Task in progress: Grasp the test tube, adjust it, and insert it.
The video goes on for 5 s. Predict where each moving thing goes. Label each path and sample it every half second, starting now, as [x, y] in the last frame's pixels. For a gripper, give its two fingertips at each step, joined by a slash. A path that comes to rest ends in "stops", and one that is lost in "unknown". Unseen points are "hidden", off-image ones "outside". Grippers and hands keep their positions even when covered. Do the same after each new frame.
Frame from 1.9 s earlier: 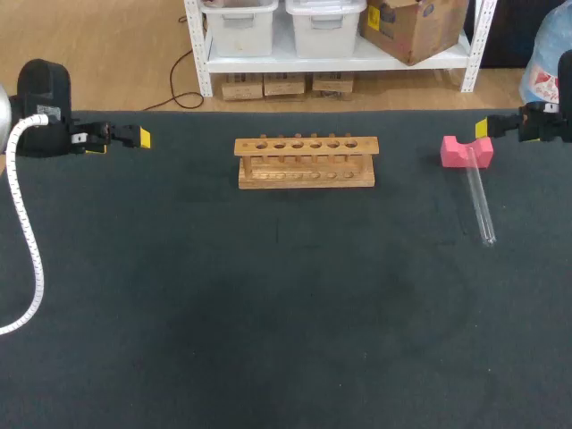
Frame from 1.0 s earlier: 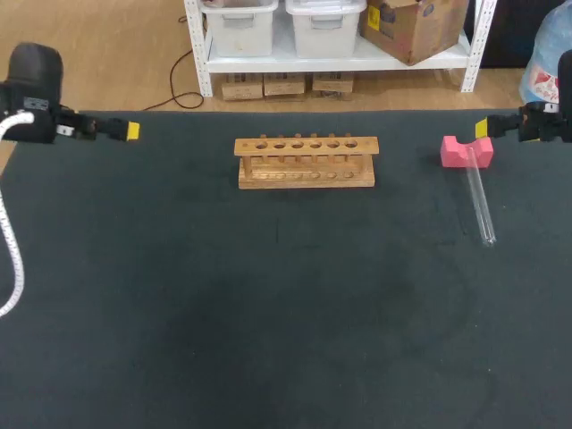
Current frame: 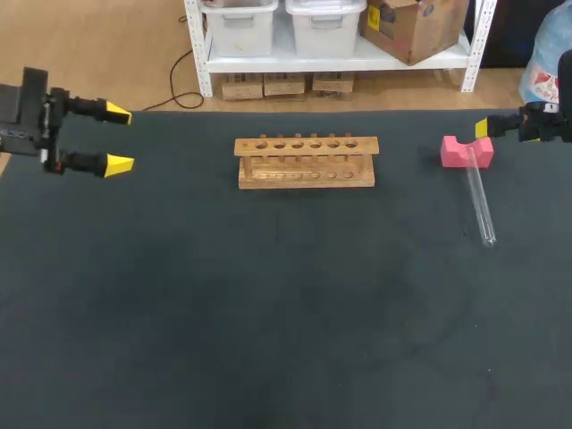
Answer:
robot's left gripper: [129, 120]/[131, 162] [159, 127]/[159, 165] [169, 128]/[170, 163] stops
robot's right gripper: [479, 133]/[519, 136] [479, 133]/[519, 136] [479, 133]/[519, 136] [479, 133]/[519, 134] [465, 143]/[508, 139] [458, 157]/[506, 149] [455, 167]/[507, 159] [448, 177]/[500, 170] [443, 179]/[496, 175] [448, 184]/[500, 180] [451, 185]/[499, 181]

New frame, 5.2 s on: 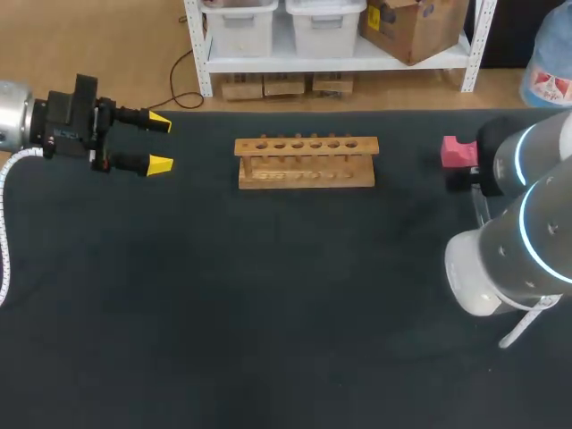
clear glass test tube: [480, 197] [481, 196] [482, 195] [484, 194] [485, 190] [483, 176] [438, 171] [391, 181] [357, 188] [341, 191] [338, 188]
robot's right gripper: [455, 185]/[494, 182] [463, 186]/[486, 184] [467, 188]/[483, 186] [470, 187]/[480, 185] [472, 183]/[483, 182] [469, 165]/[481, 165] [423, 158]/[436, 158] [377, 168]/[390, 167] [343, 174]/[355, 174] [330, 180]/[342, 179] [329, 176]/[340, 175]

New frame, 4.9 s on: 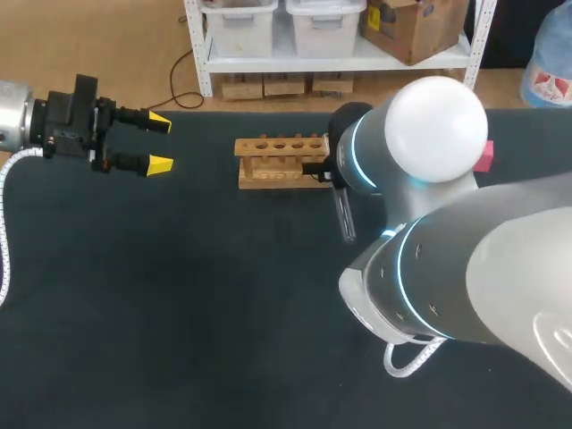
clear glass test tube: [338, 188] [336, 190] [335, 193] [334, 194] [336, 193] [340, 177] [349, 149] [358, 122] [357, 106] [343, 91] [339, 85]
robot's right gripper: [329, 176]/[340, 176] [328, 176]/[340, 176] [326, 181]/[338, 181] [325, 183]/[337, 182] [327, 183]/[338, 182] [331, 167]/[343, 166] [341, 134]/[353, 134] [347, 90]/[360, 90] [349, 85]/[361, 85] [328, 71]/[340, 71] [327, 65]/[338, 65]

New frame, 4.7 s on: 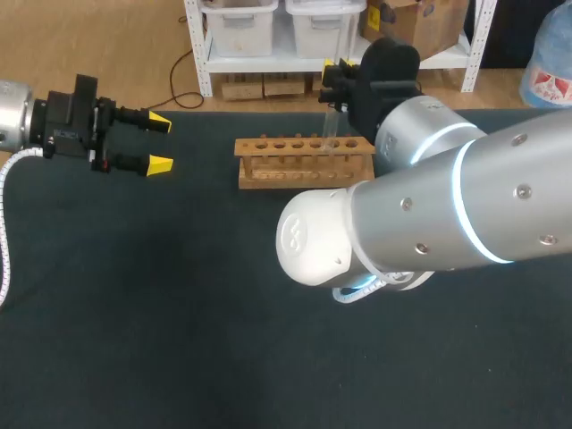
clear glass test tube: [338, 85] [339, 85] [340, 85] [342, 85] [344, 87] [344, 90] [343, 94] [341, 97] [342, 100] [342, 105] [341, 113]
robot's right gripper: [328, 65]/[339, 65] [328, 64]/[339, 63] [330, 66]/[340, 65] [332, 68]/[342, 67] [334, 70]/[344, 69] [334, 75]/[344, 74] [333, 81]/[343, 80] [328, 86]/[338, 85] [330, 94]/[340, 93] [330, 98]/[340, 97] [330, 109]/[340, 107]

